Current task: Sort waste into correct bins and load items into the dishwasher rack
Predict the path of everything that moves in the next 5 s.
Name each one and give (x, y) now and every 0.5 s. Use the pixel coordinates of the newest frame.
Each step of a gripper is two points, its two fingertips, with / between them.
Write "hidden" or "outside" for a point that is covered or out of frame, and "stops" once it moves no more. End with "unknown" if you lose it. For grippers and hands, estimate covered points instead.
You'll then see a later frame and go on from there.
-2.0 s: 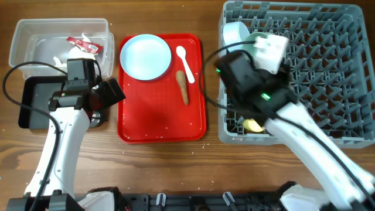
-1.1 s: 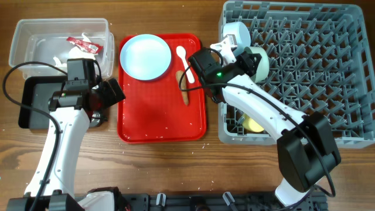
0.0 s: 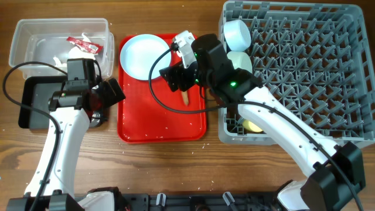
light blue plate: (145, 57) (145, 57) (145, 58) (151, 65) (243, 20) (267, 36) (272, 39) stops
brownish carrot: (182, 87) (182, 87) (182, 87) (182, 87) (182, 87) (182, 87) (182, 87) (182, 87) (182, 87) (181, 88) (156, 109)
robot's right gripper: (161, 72)/(181, 59) (165, 57)/(179, 55) (159, 56)/(170, 55) (170, 64)/(170, 64) (297, 9)/(297, 9) (299, 17)/(299, 17) (254, 23)/(289, 14) (176, 36)/(196, 34) (173, 48)/(188, 47) (176, 50)/(185, 51) (182, 57)/(182, 57)

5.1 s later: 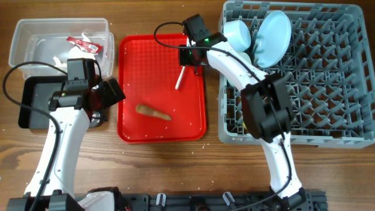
white plastic spoon: (183, 71) (208, 75) (241, 93) (247, 96) stops
brownish carrot: (152, 112) (150, 125) (150, 129) (150, 130) (150, 130) (150, 132) (136, 128) (73, 100) hidden hidden hidden
robot's left gripper: (91, 106)/(118, 92) (91, 105)/(118, 92) (91, 106)/(118, 92) (91, 105)/(118, 92) (120, 104)/(140, 95) (142, 142)/(151, 127) (144, 133)/(147, 129) (64, 108)/(64, 100) (61, 109)/(64, 82) (55, 104)/(59, 76) (55, 104)/(59, 76)
robot's right gripper: (185, 59)/(185, 59) (260, 69)/(260, 69) (267, 91)/(272, 99) (265, 60)/(300, 72) (270, 62)/(308, 71) (267, 62)/(305, 70) (267, 64)/(305, 72) (265, 64)/(303, 72) (260, 55)/(297, 63) (284, 77)/(327, 75) (291, 78)/(337, 75)

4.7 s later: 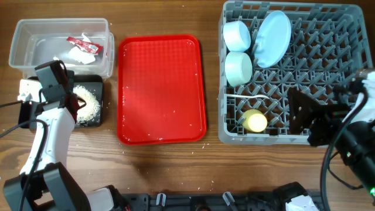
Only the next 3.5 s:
robot's left gripper: (55, 104)/(59, 76) (55, 104)/(59, 76) (55, 104)/(59, 76) (55, 104)/(59, 76) (55, 107)/(59, 78) (83, 117)/(101, 101) (87, 115)/(117, 108) (87, 115)/(117, 108)
robot's right gripper: (288, 89)/(332, 86) (289, 86)/(331, 83) (262, 107)/(294, 100) (256, 111)/(286, 105) stops

